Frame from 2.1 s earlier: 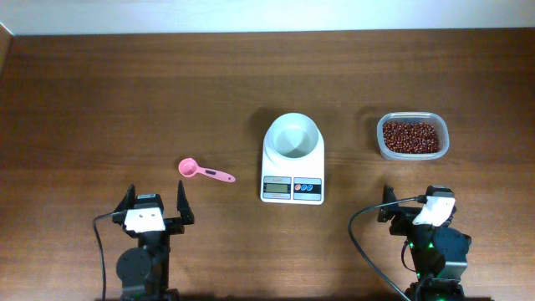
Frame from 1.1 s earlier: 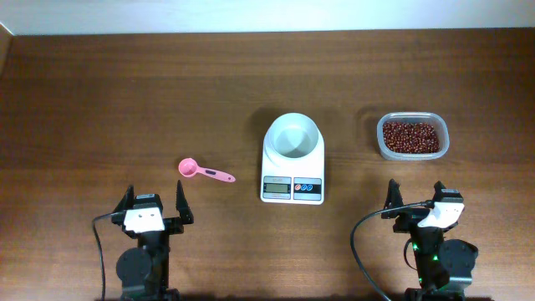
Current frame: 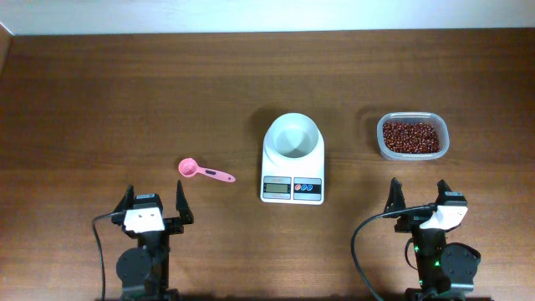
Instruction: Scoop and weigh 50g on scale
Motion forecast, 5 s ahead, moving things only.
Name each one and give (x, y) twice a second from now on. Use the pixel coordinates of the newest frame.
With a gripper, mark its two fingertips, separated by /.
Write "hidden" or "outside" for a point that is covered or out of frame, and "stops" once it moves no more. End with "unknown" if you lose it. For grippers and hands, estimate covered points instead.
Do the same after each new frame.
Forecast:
robot's left gripper: (133, 187)/(178, 182) (133, 187)/(178, 182) (133, 187)/(178, 182) (131, 186)/(177, 181) (127, 175)/(177, 173) (124, 177)/(175, 177) (118, 174)/(171, 172) (115, 139)/(169, 137) (153, 110)/(201, 126) (127, 146)/(160, 122) (142, 158)/(161, 124)

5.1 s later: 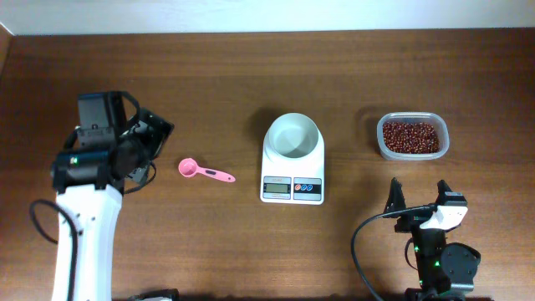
pink measuring scoop: (204, 171) (204, 171) (204, 171) (204, 171) (204, 171) (204, 169) (205, 166) (206, 163) (206, 158) (202, 150) (204, 161)
robot's left gripper: (148, 159)/(166, 124) (160, 168)/(174, 138) (161, 172)/(173, 145) (171, 181)/(179, 161) (178, 181)/(185, 165) (184, 181)/(189, 171) (187, 171)/(187, 171) (190, 172)/(190, 172) (186, 164)/(186, 163) (179, 156)/(179, 156) (179, 160)/(180, 159)

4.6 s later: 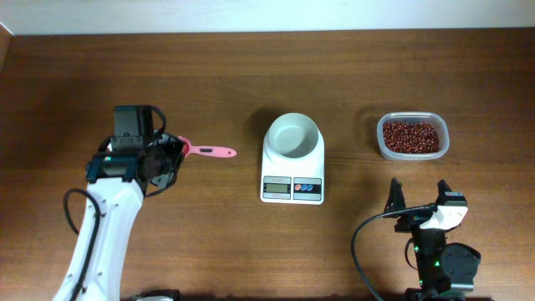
pink measuring scoop: (201, 149) (205, 164) (221, 174) (233, 182) (230, 180) (229, 182) (236, 186) (250, 191) (254, 191) stops
robot's left gripper: (179, 155)/(179, 155) (182, 169)/(183, 168) (211, 181)/(211, 181) (210, 184)/(210, 184) (206, 183)/(207, 183) (206, 183)/(206, 183) (213, 187)/(213, 186) (226, 192)/(226, 191) (231, 190)/(231, 190) (234, 192)/(234, 191) (234, 193)/(235, 192)
robot's right gripper: (395, 181)/(438, 182) (395, 181)/(438, 182) (395, 181)/(438, 182) (376, 186)/(396, 186) (377, 185)/(393, 179) (326, 165)/(334, 157) (255, 204)/(264, 186) (248, 201)/(256, 189) (249, 199)/(256, 192) stops

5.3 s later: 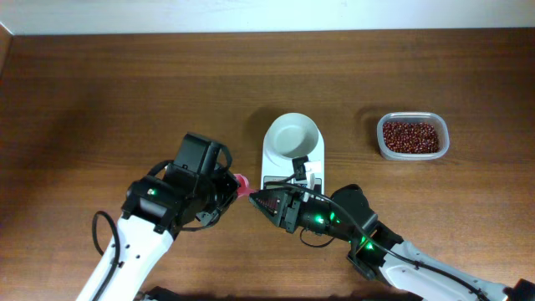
pink measuring scoop: (257, 193) (258, 194) (260, 195) (269, 210) (292, 210) (316, 203) (337, 195) (364, 187) (407, 181) hidden hidden
robot's left gripper: (234, 193)/(235, 192) (234, 193)/(235, 193) (231, 200)/(242, 187) (216, 204)/(241, 176) (208, 204)/(237, 171) stops
robot's right gripper: (252, 197)/(256, 194) (254, 196)/(256, 195) (255, 197)/(255, 197) (261, 211)/(261, 211) (291, 199)/(291, 199) (316, 202)/(316, 202) (342, 194)/(342, 194) (361, 187)/(361, 187) (401, 180)/(402, 180) (422, 152)/(423, 152) (454, 147)/(454, 147)

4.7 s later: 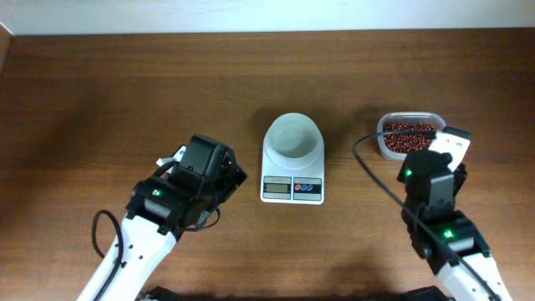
pink measuring scoop: hidden (466, 148) (451, 150) (443, 148) (438, 147) (436, 148) (433, 149) (435, 149) (436, 150) (432, 145) (431, 144)
robot's left gripper: (207, 204)/(237, 171) (207, 204)/(237, 171) (207, 204)/(237, 171) (207, 204)/(237, 171) (207, 204)/(237, 171) (207, 204)/(237, 171) (207, 204)/(237, 171) (207, 204)/(237, 171) (207, 204)/(237, 172) (222, 189)/(222, 189) (261, 184)/(261, 184)
robot's right gripper: (436, 148)/(437, 148) (460, 143)/(460, 143) (441, 146)/(441, 147) (430, 136)/(430, 136) (429, 150)/(429, 150) (424, 149)/(425, 149) (421, 149)/(421, 149) (422, 149)/(423, 149) (432, 149)/(432, 149) (428, 144)/(428, 144) (427, 144)/(427, 144)

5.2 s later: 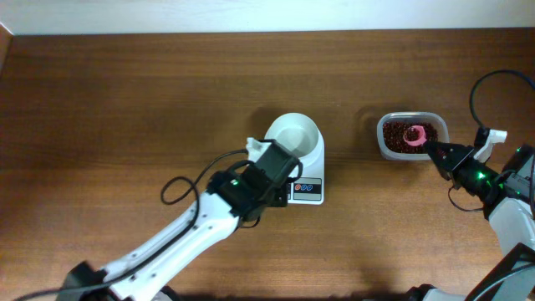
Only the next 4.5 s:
robot's left gripper: (271, 185)/(271, 185) (286, 177)/(286, 177) (298, 187)/(298, 187) (303, 186)/(303, 186) (301, 185)/(301, 185) (302, 185)/(302, 185) (300, 182)/(300, 182) (300, 184)/(300, 184) (301, 184)/(301, 184) (305, 187)/(305, 187)

